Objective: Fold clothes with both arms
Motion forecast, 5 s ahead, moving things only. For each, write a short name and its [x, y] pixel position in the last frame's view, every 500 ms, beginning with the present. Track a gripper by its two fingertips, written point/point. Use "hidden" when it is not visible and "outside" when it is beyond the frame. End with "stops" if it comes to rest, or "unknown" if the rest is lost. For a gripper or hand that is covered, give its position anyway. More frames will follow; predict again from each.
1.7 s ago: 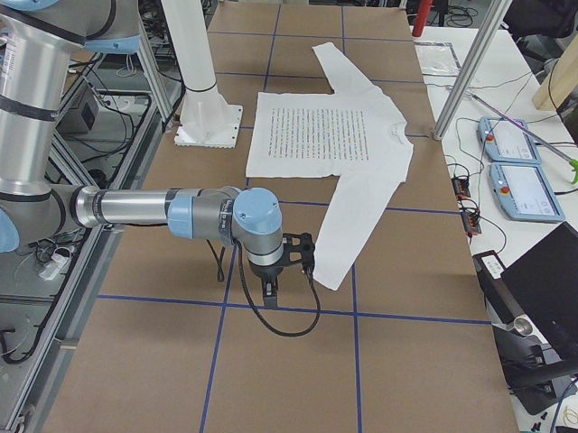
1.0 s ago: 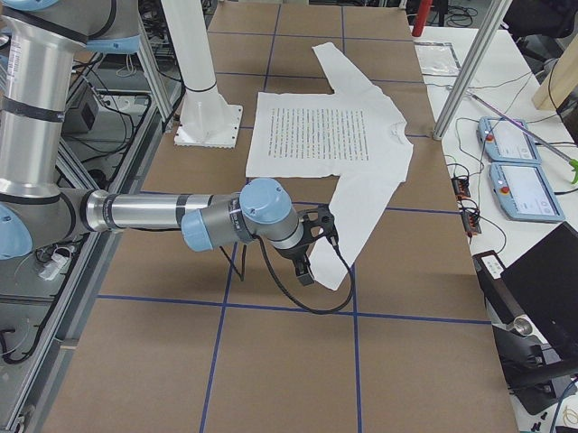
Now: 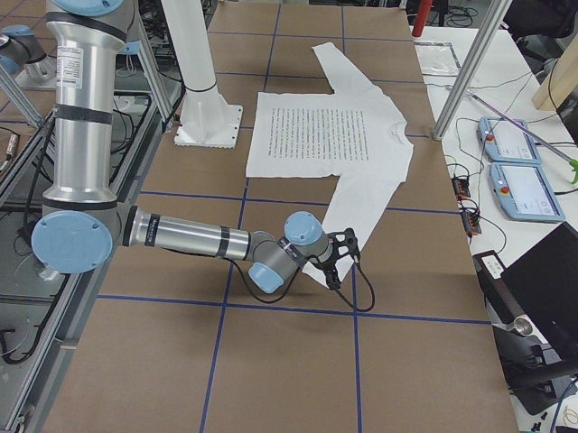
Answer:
white long-sleeved printed shirt: [338, 149] [338, 149] [338, 149] [338, 149] [338, 149] [338, 148] [337, 144] [336, 139] [335, 136] [333, 133] [332, 131]
robot's right gripper: [332, 258]/[338, 283] [332, 268]/[336, 288] [330, 272]/[333, 288] [329, 275]/[332, 288] [329, 279]/[331, 286] [336, 273]/[336, 273] [349, 214]/[349, 214] [363, 140]/[363, 140] [375, 100]/[375, 100] [375, 86]/[375, 87] [371, 83]/[371, 83]

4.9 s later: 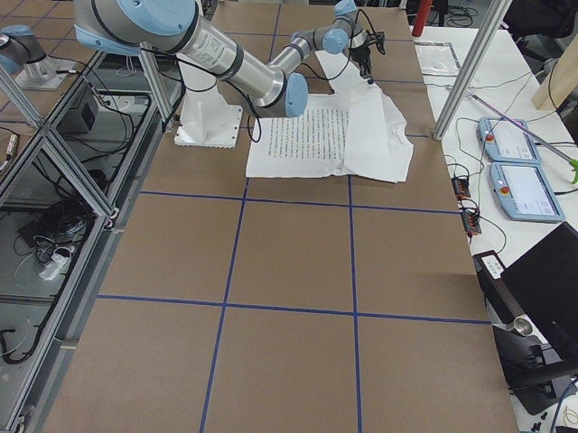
robot's left gripper: outside outside outside outside [340, 6]/[331, 14] [333, 29]/[323, 36] [327, 44]/[316, 51] [322, 45]/[312, 51] stops
robot's right gripper: [371, 84]/[371, 84] [373, 74]/[372, 80] [373, 67]/[372, 80] [374, 81]/[376, 95] [368, 112]/[374, 130] [357, 149]/[367, 169] [349, 166]/[359, 187] [344, 167]/[353, 188] stops

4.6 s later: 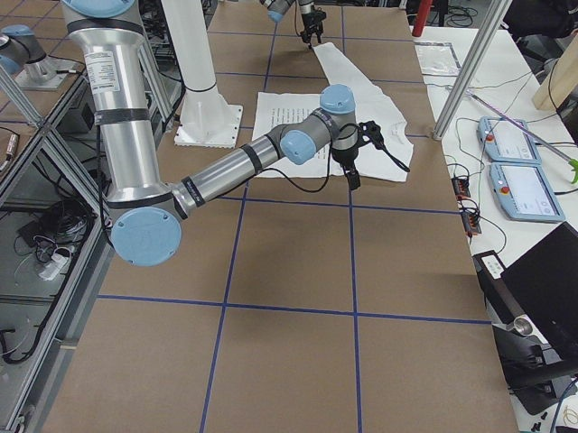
robot's left gripper: [319, 46]/[311, 51] [319, 47]/[310, 52] [318, 49]/[310, 53] [316, 50]/[312, 53] [314, 52]/[314, 52] [328, 46]/[328, 47] [357, 47]/[357, 47] [376, 59]/[376, 59] [367, 92]/[367, 92] [350, 123]/[350, 123] [341, 136]/[340, 136]

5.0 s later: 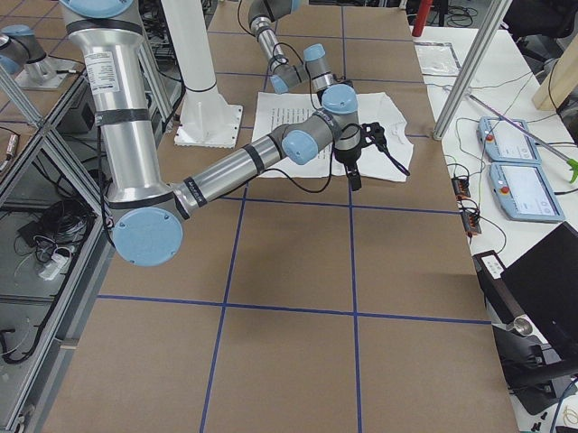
robot's left gripper: [340, 136]/[340, 136] [343, 121]/[336, 125] [347, 86]/[338, 91] [329, 59]/[321, 65] [300, 57]/[296, 62] [277, 77]/[276, 82] [270, 86]/[269, 93] [262, 92]/[260, 97] [260, 94]/[258, 99] stops
robot's right gripper: [348, 167]/[355, 189] [353, 152]/[359, 173] [352, 128]/[355, 147] [319, 117]/[319, 135] [281, 124]/[278, 143] [268, 130]/[266, 149] [265, 133]/[262, 153] stops

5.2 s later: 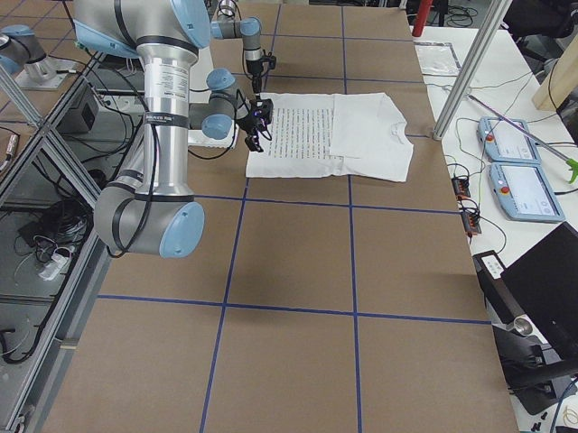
robot's left gripper: [260, 98]/[259, 102] [262, 98]/[261, 101] [264, 98]/[264, 98] [267, 91]/[266, 91] [268, 86]/[268, 86] stops
robot's right gripper: [264, 132]/[262, 151] [264, 132]/[262, 151] [263, 132]/[261, 151] [259, 136]/[254, 155] [258, 145]/[254, 162] [258, 155]/[254, 170] [255, 162]/[252, 174] [253, 165]/[251, 176] stops

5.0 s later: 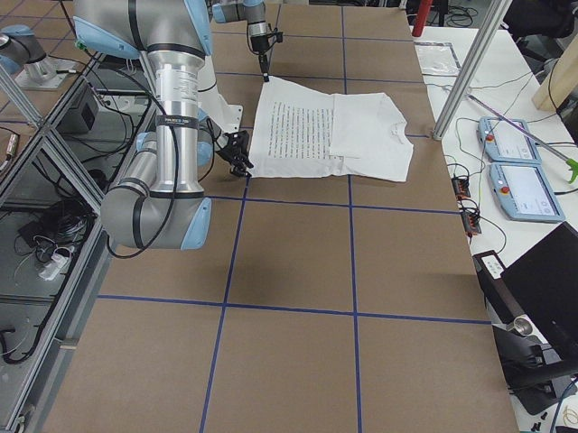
white long-sleeved printed shirt: [329, 134] [329, 134] [329, 134] [329, 134] [324, 128] [320, 121] [330, 126] [340, 130] [344, 133] stops
robot's left gripper: [267, 83]/[267, 84] [267, 83]/[267, 84] [267, 83]/[267, 83] [267, 83]/[267, 83] [266, 75]/[266, 75] [263, 44]/[263, 44] [293, 47]/[293, 47] [335, 49]/[335, 49] [360, 69]/[360, 70] [370, 87]/[370, 87] [368, 90]/[368, 91]
robot's right gripper: [253, 168]/[251, 177] [254, 166]/[252, 178] [254, 167]/[252, 178] [254, 171]/[254, 171] [253, 152]/[253, 153] [253, 115]/[253, 116] [282, 104]/[282, 105] [327, 112]/[326, 113] [362, 126]/[362, 126] [375, 144]/[375, 145] [378, 152]/[378, 152]

